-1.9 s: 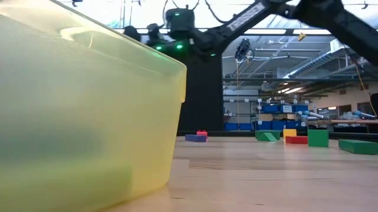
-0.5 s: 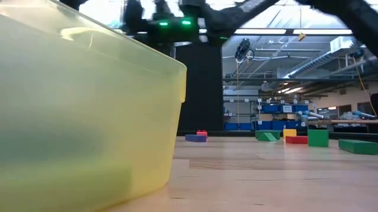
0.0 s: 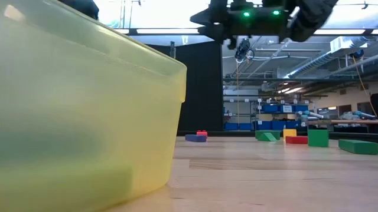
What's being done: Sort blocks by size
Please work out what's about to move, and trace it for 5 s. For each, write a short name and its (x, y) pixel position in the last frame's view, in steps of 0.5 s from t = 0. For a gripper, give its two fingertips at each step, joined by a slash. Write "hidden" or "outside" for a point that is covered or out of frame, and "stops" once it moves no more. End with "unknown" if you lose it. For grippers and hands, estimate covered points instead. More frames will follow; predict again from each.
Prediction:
robot's left gripper: (110, 75)/(115, 67) (95, 125)/(96, 124) (75, 142)/(67, 147) (73, 153)/(69, 157) (102, 116)/(101, 116) (65, 56)/(45, 42) (44, 96)/outside outside (121, 24)/(110, 9) stops
robot's right gripper: (191, 20)/(198, 30) (210, 24)/(215, 34) (210, 24)/(215, 33) (210, 23)/(215, 33) (211, 20)/(216, 30) (211, 19)/(216, 29) (211, 21)/(215, 31) (230, 71)/(235, 77) (293, 105)/(294, 105) (315, 130)/(314, 123) (319, 152)/(317, 143)

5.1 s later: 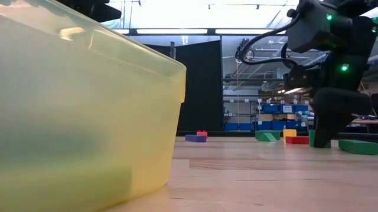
green cube block: (320, 138) (265, 109) hidden hidden hidden hidden hidden hidden hidden hidden hidden
robot's left gripper: (123, 22)/(112, 9) (123, 22)/(112, 9) outside outside outside outside (114, 0)/outside (115, 9)/outside (118, 30)/(118, 14) (102, 54)/(102, 40) (39, 98)/(49, 96)
robot's right gripper: (319, 152)/(317, 145) (286, 132)/(286, 131) (172, 75)/(177, 78) (121, 68)/(128, 71) (109, 81)/(116, 84) (108, 72)/(122, 81) (113, 53)/(124, 61) (184, 44)/(194, 50) (225, 40)/(232, 48) (229, 34)/(235, 44) (229, 34)/(235, 44)

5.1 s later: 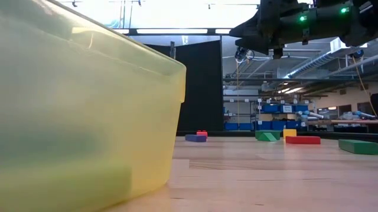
robot's left gripper: (29, 99)/(40, 99) outside/(17, 120) outside/(20, 133) outside/(11, 150) (5, 150)/(16, 152) (55, 121)/(56, 121) (56, 60)/(23, 39) (49, 80)/outside outside (112, 19)/outside (108, 16)/outside
robot's right gripper: (229, 34)/(235, 43) (229, 35)/(235, 43) (229, 34)/(235, 42) (229, 34)/(235, 42) (229, 35)/(235, 42) (229, 33)/(235, 42) (229, 34)/(235, 43) (229, 37)/(235, 46) (227, 75)/(236, 79) (205, 97)/(217, 100) (190, 122)/(208, 123)

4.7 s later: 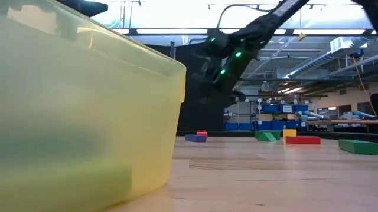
small red studded brick: (202, 134) (202, 134) (202, 134) (197, 131) (187, 121) hidden hidden hidden hidden hidden hidden
robot's left gripper: (109, 14)/outside (108, 16)/outside (108, 17)/outside (108, 17)/outside (108, 13)/outside (108, 10)/outside (108, 7)/outside outside stops
robot's right gripper: (198, 111)/(213, 114) (192, 130)/(210, 130) (195, 135)/(209, 135) (194, 135)/(202, 135) (163, 106)/(170, 110) (143, 72)/(149, 78) (139, 51)/(144, 59) (124, 51)/(129, 58) (110, 79)/(117, 86) (109, 74)/(120, 83) (119, 57)/(130, 63)

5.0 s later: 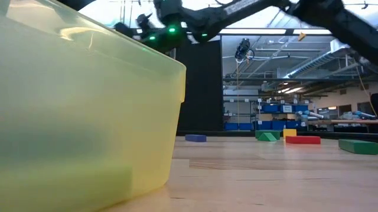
robot's left gripper: outside (112, 18)/outside (107, 51)/(105, 37) (34, 67)/(14, 57) outside outside outside outside outside outside outside
robot's right gripper: (119, 57)/(130, 63) (186, 47)/(194, 54) (235, 39)/(241, 46) (236, 44)/(242, 50) (236, 44)/(242, 50) (236, 43)/(242, 50) (236, 42)/(242, 49) stops

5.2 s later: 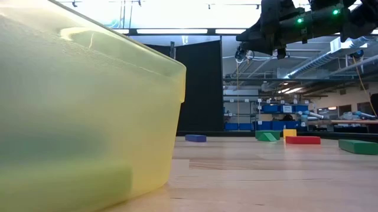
long green rectangular block: (268, 135) (268, 135) (268, 135) (268, 135) (268, 135) (268, 135) (268, 135) (268, 135) (268, 135) (268, 135) (233, 95)
robot's left gripper: outside outside outside (87, 63)/(91, 63) (105, 76)/(111, 77) (101, 105)/(109, 105) (117, 95)/(130, 91) (130, 65)/(135, 54) (133, 58)/(135, 42) stops
robot's right gripper: (236, 39)/(241, 47) (236, 39)/(241, 47) (236, 39)/(241, 47) (236, 39)/(241, 46) (235, 35)/(240, 43) (235, 30)/(240, 39) (237, 51)/(243, 59) (258, 99)/(269, 101) (261, 127)/(272, 127) (259, 139)/(267, 138) (243, 117)/(245, 118)

